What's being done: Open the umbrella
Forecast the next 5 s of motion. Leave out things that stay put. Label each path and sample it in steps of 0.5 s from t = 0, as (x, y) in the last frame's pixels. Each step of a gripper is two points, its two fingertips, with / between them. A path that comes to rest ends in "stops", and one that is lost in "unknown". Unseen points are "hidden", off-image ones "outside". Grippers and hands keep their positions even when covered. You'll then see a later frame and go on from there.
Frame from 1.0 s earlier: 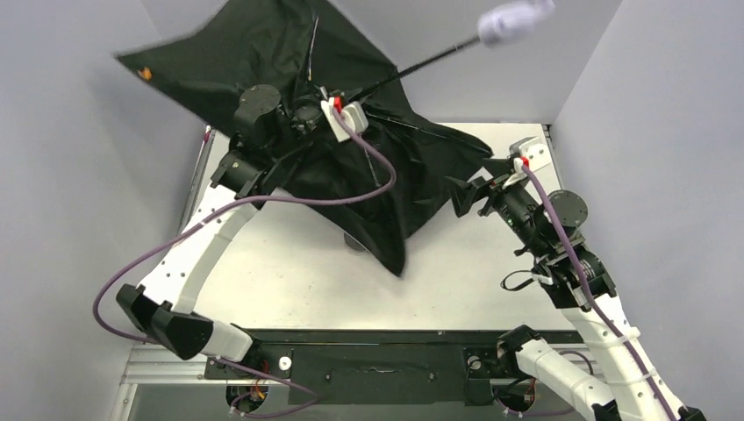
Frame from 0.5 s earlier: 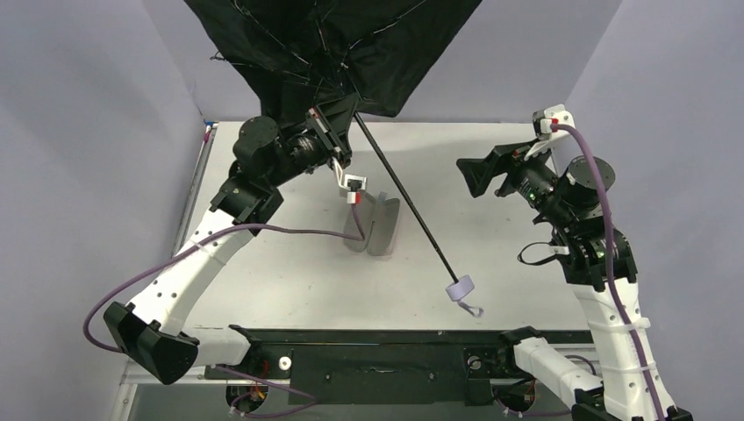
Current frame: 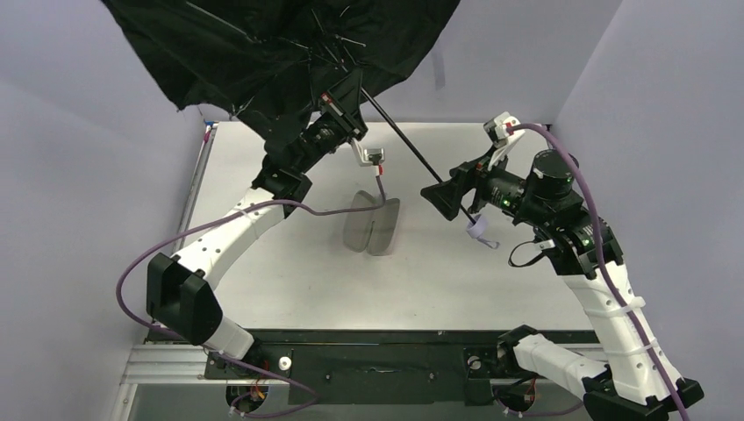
lavender umbrella with black lining: (312, 56) (318, 72) (321, 72) (324, 72) (326, 72) (332, 75) (333, 80) (334, 84) (333, 88) (330, 91) (324, 88)
robot's left gripper: (360, 71)/(359, 73) (363, 69)/(363, 71) (359, 68)/(359, 69) (358, 68)/(358, 70) (363, 74)/(363, 75) (364, 71)/(363, 74) (355, 66)/(354, 68) (351, 60)/(351, 62) (350, 56)/(349, 59) (345, 52)/(344, 55) (338, 55)/(337, 59)
robot's right gripper: (422, 189)/(449, 170) (431, 192)/(457, 176) (427, 218)/(438, 209) (421, 225)/(424, 222) (420, 236)/(422, 234) (430, 242)/(432, 240) (434, 230)/(436, 228) (434, 226)/(436, 224) (437, 221)/(439, 219) (439, 222)/(441, 220) (431, 229)/(433, 226)

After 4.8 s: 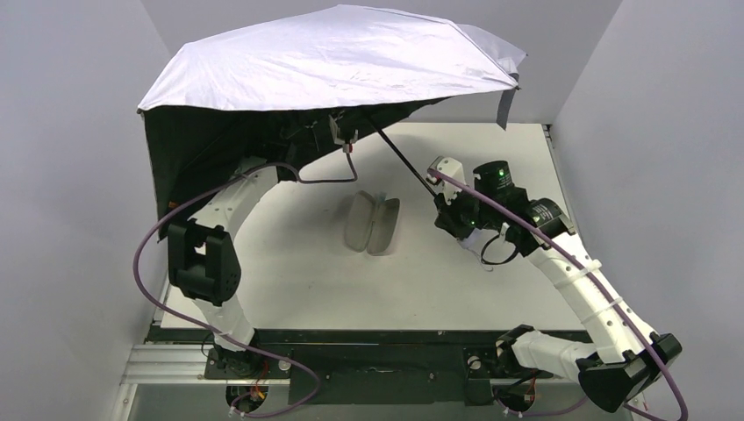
lavender umbrella with black lining: (323, 88) (325, 88) (377, 41) (434, 26) (402, 26) (362, 26) (362, 45) (367, 70) (372, 93) (377, 128) (367, 147)
robot's left gripper: (341, 54)/(340, 57) (344, 64)/(342, 71) (351, 78)/(348, 97) (341, 66)/(364, 97) (396, 86)/(411, 95) (410, 78)/(412, 79) (400, 103)/(402, 102) (391, 155)/(393, 155) (395, 144)/(397, 144) (392, 171)/(394, 172) (376, 180)/(396, 185)
robot's right gripper: (436, 225)/(437, 223) (423, 237)/(425, 235) (415, 211)/(417, 210) (410, 188)/(412, 187) (394, 196)/(396, 195) (385, 205)/(387, 204) (398, 211)/(419, 190) (429, 238)/(452, 212) (439, 254)/(461, 227) (444, 266)/(464, 238) (446, 271)/(466, 242)

